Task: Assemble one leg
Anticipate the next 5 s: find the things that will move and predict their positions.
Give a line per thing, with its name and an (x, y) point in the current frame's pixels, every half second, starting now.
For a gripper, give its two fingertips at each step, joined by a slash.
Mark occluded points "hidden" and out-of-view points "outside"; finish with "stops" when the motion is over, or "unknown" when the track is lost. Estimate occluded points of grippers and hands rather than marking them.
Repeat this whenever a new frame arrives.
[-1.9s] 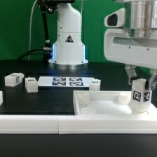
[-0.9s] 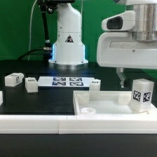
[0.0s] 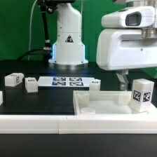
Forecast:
white table leg with tags: (142, 96) (138, 96) (140, 96) (140, 97) (141, 97) (142, 97) stops
white square tabletop: (115, 105) (110, 104) (113, 105) (114, 105) stops
gripper: (128, 90)/(153, 87) (135, 89)/(147, 88) (135, 89)/(149, 89) (134, 88)/(148, 90) (135, 88)/(146, 90) (131, 87)/(150, 92) (130, 88)/outside (127, 90)/outside (130, 92)/outside (136, 92)/(152, 91) (137, 91)/(150, 91)

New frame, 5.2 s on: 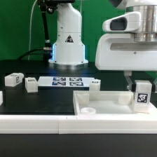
gripper: (136, 91)/(150, 91) (135, 91)/(148, 93) (137, 90)/(145, 93) (137, 89)/(146, 94) (131, 89)/(155, 95) (129, 90)/outside (129, 91)/outside (128, 92)/(156, 91) (136, 92)/(149, 92) (134, 92)/(149, 92) (135, 91)/(147, 93)

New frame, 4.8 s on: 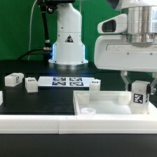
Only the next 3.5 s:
gripper: (134, 91)/(148, 93) (135, 90)/(144, 93) (134, 90)/(145, 94) (129, 89)/outside (129, 90)/outside (129, 90)/outside (137, 90)/(151, 91) (133, 90)/(148, 91)

